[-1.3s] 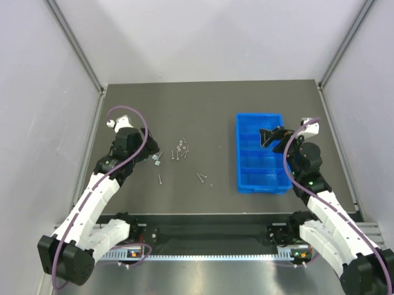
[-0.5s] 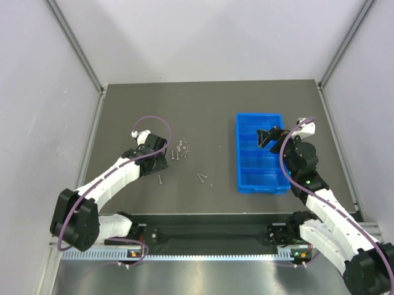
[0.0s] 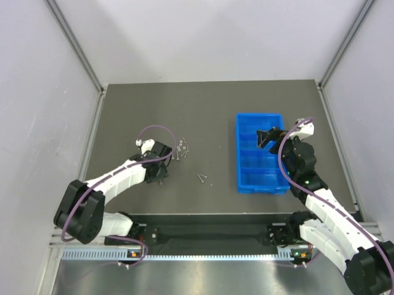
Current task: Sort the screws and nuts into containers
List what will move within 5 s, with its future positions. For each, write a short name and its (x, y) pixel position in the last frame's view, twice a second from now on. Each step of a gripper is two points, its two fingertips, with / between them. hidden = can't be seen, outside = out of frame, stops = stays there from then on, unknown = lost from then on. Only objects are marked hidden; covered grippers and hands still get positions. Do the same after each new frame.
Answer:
long silver screw: (160, 179) hidden hidden hidden hidden hidden hidden (265, 126) stops
robot's left gripper: (153, 178)/(162, 175) (156, 179)/(161, 178) (161, 178)/(161, 178) (212, 140)/(212, 140) (245, 122)/(245, 122) (254, 119)/(254, 119) (248, 121)/(260, 121) (222, 121)/(239, 120) (146, 144)/(166, 136) (131, 147)/(150, 139) (129, 147)/(149, 139)
robot's right gripper: (259, 130)/(278, 133) (259, 130)/(278, 133) (260, 130)/(279, 134) (266, 131)/(286, 138) (272, 132)/(292, 141) (276, 133)/(296, 143) (276, 133)/(296, 143) (266, 133)/(286, 139) (201, 155)/(214, 149) (197, 180)/(206, 175) (196, 181)/(202, 177)

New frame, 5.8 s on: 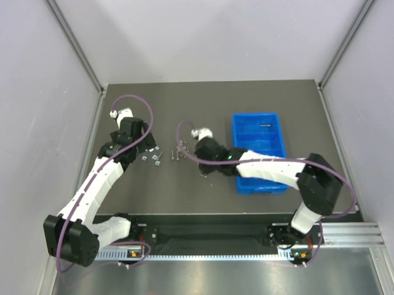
long silver screw: (172, 155) (172, 155) (172, 155) (172, 155) (172, 155) (172, 155) hidden hidden hidden (257, 131) (257, 131)
robot's left gripper: (130, 149)/(150, 141) (132, 149)/(152, 142) (132, 149)/(152, 142) (144, 149)/(157, 145) (163, 155)/(172, 153) (167, 155)/(173, 154) (172, 153)/(172, 153) (220, 109)/(220, 109) (247, 122)/(248, 122) (212, 122)/(228, 121) (130, 137)/(148, 127)
robot's right gripper: (202, 165)/(202, 165) (252, 110)/(253, 111) (250, 121)/(255, 122) (252, 119)/(275, 121) (256, 132)/(279, 134) (256, 133)/(278, 135) (255, 133)/(277, 136) (267, 132)/(290, 138) (275, 131)/(299, 138) (255, 130)/(277, 133) (183, 149)/(200, 143)

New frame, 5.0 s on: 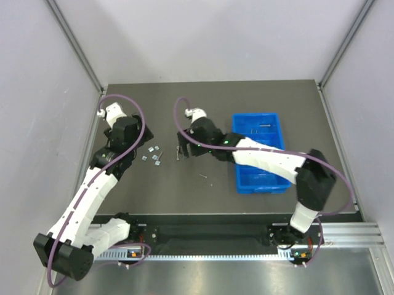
long silver screw: (177, 155) hidden hidden (177, 158) hidden hidden hidden (255, 130) stops
robot's left gripper: (129, 139)/(146, 129) (118, 147)/(137, 137) (115, 147)/(134, 137) (114, 147)/(133, 137) (116, 147)/(135, 137) (140, 144)/(158, 138) (145, 144)/(162, 138) (172, 157)/(189, 157) (192, 168)/(208, 169) (199, 173)/(214, 169) (195, 178)/(206, 173)
robot's right gripper: (180, 150)/(196, 145) (171, 156)/(181, 152) (173, 158)/(182, 155) (177, 157)/(179, 156) (183, 159)/(184, 159) (250, 107)/(250, 107) (259, 123)/(260, 123) (253, 118)/(272, 122) (258, 131)/(279, 134) stops

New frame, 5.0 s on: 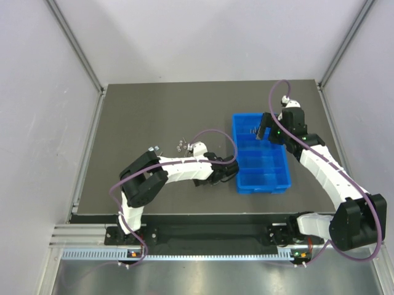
robot's left gripper: (195, 178)/(206, 173) (201, 176)/(201, 175) (204, 173)/(204, 173) (230, 142)/(230, 142) (252, 140)/(253, 140) (227, 131)/(245, 131) (157, 148)/(174, 140) (141, 159)/(157, 149) (138, 162)/(154, 151) stops
robot's right gripper: (257, 133)/(279, 137) (258, 132)/(279, 135) (257, 133)/(278, 137) (259, 133)/(280, 138) (272, 130)/(292, 138) (268, 131)/(288, 138) (222, 138)/(243, 135) (184, 133)/(198, 129) (181, 139)/(191, 136) (183, 139)/(190, 137) (186, 140)/(186, 140)

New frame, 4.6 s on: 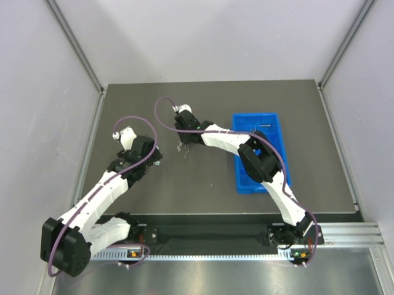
robot's left gripper: (138, 163)/(155, 153) (139, 163)/(155, 153) (139, 164)/(156, 154) (148, 153)/(166, 147) (149, 151)/(167, 145) (154, 149)/(166, 147) (157, 155)/(165, 153) (162, 155)/(163, 155) (168, 153)/(168, 153) (229, 108)/(229, 108) (252, 117)/(252, 117)
robot's right gripper: (184, 140)/(190, 137) (186, 140)/(186, 140) (198, 132)/(199, 132) (258, 130)/(258, 130) (260, 140)/(262, 141) (255, 134)/(270, 136) (256, 134)/(271, 135) (257, 134)/(272, 136) (258, 135)/(273, 137) (265, 131)/(286, 138) (275, 133)/(298, 140)

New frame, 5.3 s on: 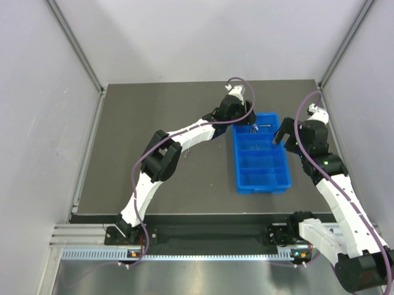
robot's left gripper: (245, 117)/(257, 118) (187, 103)/(203, 100) (143, 155)/(160, 149) (144, 155)/(158, 150) (138, 160)/(151, 153) (130, 147)/(149, 145) (134, 151)/(152, 154) (134, 157)/(149, 160) (136, 157)/(148, 160) (142, 157)/(146, 158) (143, 155)/(146, 156)
robot's right gripper: (277, 134)/(299, 141) (267, 135)/(288, 140) (247, 146)/(267, 147) (248, 147)/(268, 148) (247, 149)/(267, 150) (247, 150)/(267, 152) (247, 152)/(268, 154) (249, 152)/(269, 153) (250, 151)/(271, 153) (251, 151)/(272, 153) (254, 150)/(275, 153)

